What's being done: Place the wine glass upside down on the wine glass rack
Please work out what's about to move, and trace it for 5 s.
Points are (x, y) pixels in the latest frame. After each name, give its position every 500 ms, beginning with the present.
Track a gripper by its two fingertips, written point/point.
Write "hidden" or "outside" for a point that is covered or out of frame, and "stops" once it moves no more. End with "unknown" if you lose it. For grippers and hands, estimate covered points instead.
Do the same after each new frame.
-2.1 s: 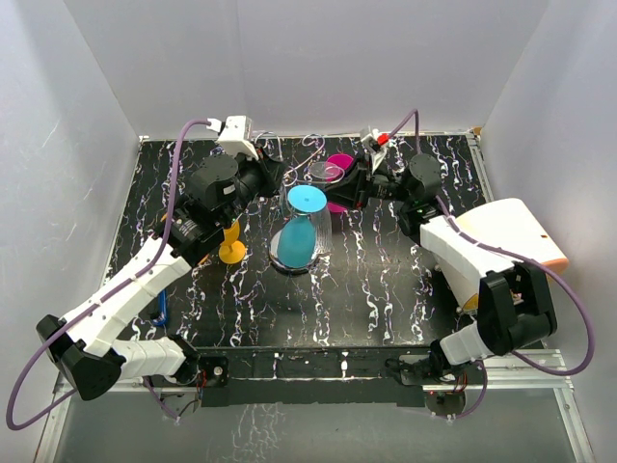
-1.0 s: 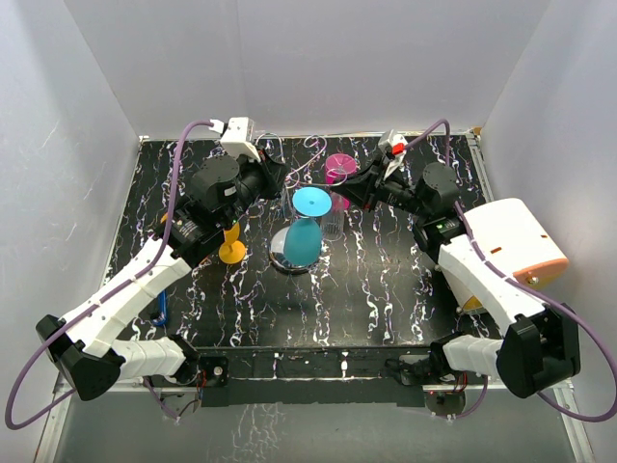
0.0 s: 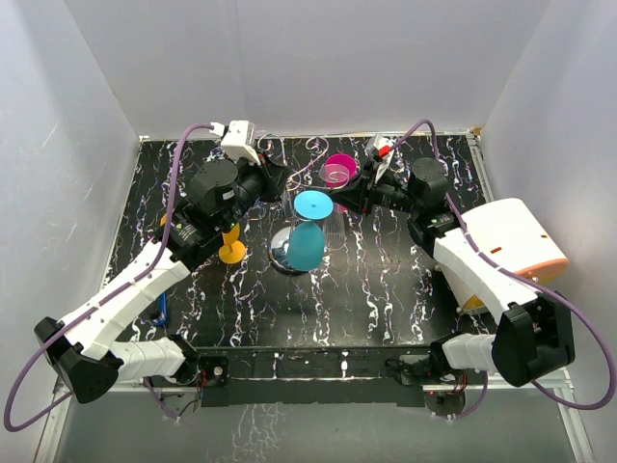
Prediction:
pink wine glass: (339, 178) (339, 178) (339, 178) (339, 178) (339, 178) (339, 178) (339, 178) (347, 178) (367, 160) (405, 140) (394, 127)
robot's left gripper: (286, 168)/(288, 168) (286, 168)/(288, 168) (286, 168)/(288, 168) (276, 173)/(291, 174) (254, 168)/(279, 170) (216, 170)/(246, 176) (225, 169)/(254, 176) (223, 165)/(253, 172) (240, 160)/(272, 170) (254, 152)/(284, 160) (293, 138)/(305, 133)
robot's right gripper: (327, 195)/(328, 193) (329, 200)/(332, 195) (333, 202)/(345, 186) (351, 208)/(367, 191) (375, 174)/(397, 175) (358, 155)/(377, 162) (348, 168)/(359, 171) (361, 174)/(364, 175) (382, 160)/(384, 160) (429, 144)/(430, 145) (417, 135)/(418, 135)

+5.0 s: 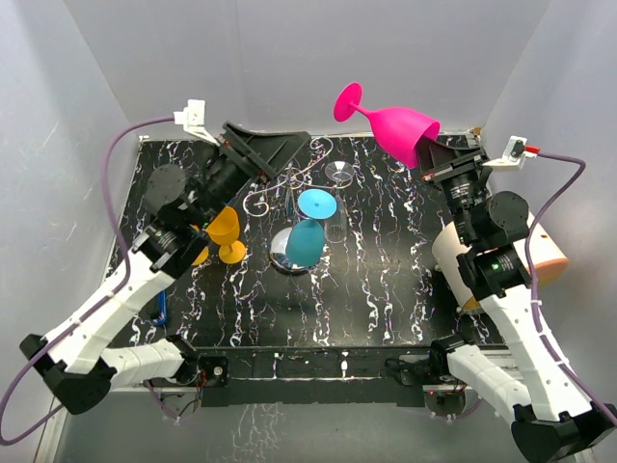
pink wine glass: (393, 126) (384, 125) (384, 126) (382, 128) (374, 132) (361, 142) (362, 152) (364, 153) (373, 148) (385, 130) (367, 130)
robot's left gripper: (296, 138)/(307, 132) (338, 133)/(344, 112) (356, 111)/(358, 102) (361, 94)/(362, 93) (350, 100)/(352, 99) (357, 112)/(360, 114) (369, 133)/(371, 138) (376, 141)/(378, 145) (376, 132)/(385, 155) (329, 134)/(350, 173) (231, 165)/(271, 196)
robot's right gripper: (416, 134)/(417, 135) (405, 132)/(405, 132) (402, 135)/(402, 135) (395, 147)/(396, 147) (397, 170)/(412, 166) (392, 164)/(406, 150) (382, 126)/(390, 126) (377, 130)/(380, 132) (384, 130)/(385, 130) (395, 115)/(395, 115) (361, 108)/(362, 109)

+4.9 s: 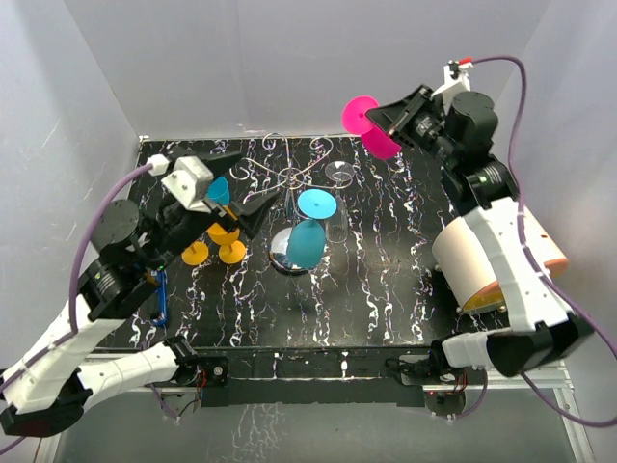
pink wine glass: (373, 130) (343, 133) (315, 142) (307, 146) (307, 146) (307, 152) (311, 158) (321, 159) (334, 156) (334, 154) (325, 158)
robot's left gripper: (244, 154)/(281, 189) (213, 201)/(252, 220) (215, 224)/(251, 231) (213, 231)/(250, 231) (212, 231)/(249, 229) (214, 231)/(250, 229) stops
robot's right gripper: (368, 111)/(369, 112) (334, 110)/(335, 111) (307, 122)/(308, 122) (303, 127)/(304, 128) (304, 125)/(305, 126) (303, 133)/(304, 134) (308, 136)/(309, 137) (315, 138)/(316, 139) (327, 132)/(328, 133) (324, 132)/(325, 133) (316, 129)/(323, 133)

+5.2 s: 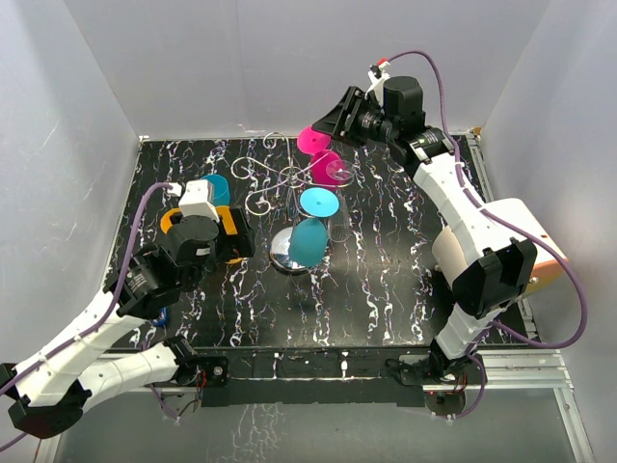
orange wine glass: (227, 232) (227, 232) (227, 232) (228, 233) (230, 233) (232, 234) (213, 219) (185, 190) (164, 173) (155, 164) (164, 158)
robot's left gripper: (215, 233)/(253, 230) (217, 231)/(241, 231) (208, 231)/(224, 228) (201, 239)/(215, 233) (209, 235)/(215, 232) (212, 234)/(213, 234) (190, 223)/(192, 222) (151, 195)/(152, 194) (130, 185)/(131, 184) (122, 180)/(124, 179) (131, 175)/(132, 175)
robot's right gripper: (314, 127)/(324, 132) (323, 119)/(340, 128) (352, 114)/(371, 123) (381, 133)/(400, 141) (395, 142)/(412, 147) (406, 146)/(423, 148) (376, 142)/(388, 143) (321, 144)/(327, 146) (240, 136)/(246, 143) (184, 154)/(190, 162) (185, 141)/(189, 149)

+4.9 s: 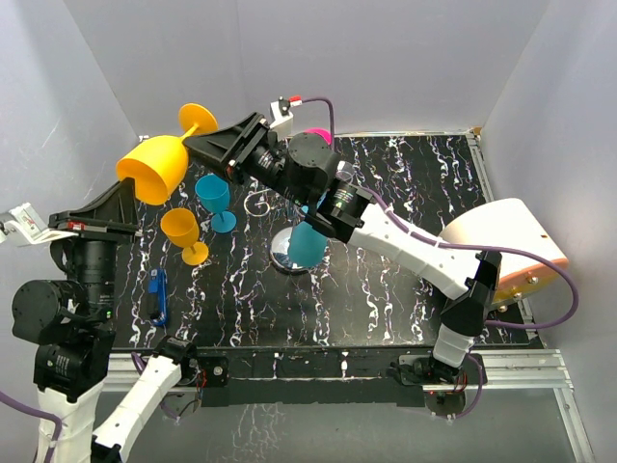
orange wine glass: (163, 159) (168, 155) (177, 152) (186, 149) (201, 150) (218, 189) (245, 209) (246, 218) stops
robot's left gripper: (129, 176)/(130, 176) (133, 173)/(135, 173) (139, 175)/(141, 175) (139, 181)/(147, 180) (132, 195)/(150, 193) (123, 187)/(146, 193) (195, 164)/(202, 164) (207, 164)/(203, 157) (218, 179)/(217, 171) (224, 185)/(225, 182) (227, 184)/(227, 183)
robot's right gripper: (185, 142)/(188, 150) (186, 132)/(189, 141) (185, 127)/(187, 132) (190, 125)/(191, 127) (222, 116)/(223, 117) (225, 160)/(226, 159) (246, 188)/(247, 185) (244, 203)/(245, 200) (239, 213)/(240, 209) stops

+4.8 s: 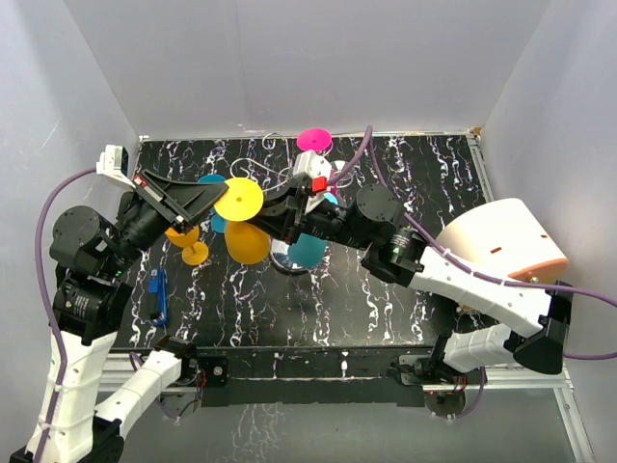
orange wine glass: (245, 224) (246, 221) (245, 228) (252, 238) (261, 233) (266, 224) (265, 216) (258, 213) (250, 217) (248, 224) (251, 227)
robot's left gripper: (227, 184)/(227, 183) (222, 183)/(222, 182) (224, 190)/(224, 188) (233, 200)/(233, 199) (250, 192)/(250, 191) (255, 183)/(255, 182) (257, 177)/(258, 175) (250, 176)/(250, 174) (238, 179)/(238, 177) (236, 187)/(236, 186) (246, 189)/(246, 188)
robot's right gripper: (237, 213)/(238, 210) (249, 222)/(257, 200) (295, 224)/(304, 197) (289, 222)/(300, 198) (303, 215)/(316, 193) (308, 211)/(322, 190) (307, 210)/(321, 191) (308, 209)/(323, 189) (308, 209)/(323, 189) (303, 210)/(318, 191) (302, 211)/(316, 191)

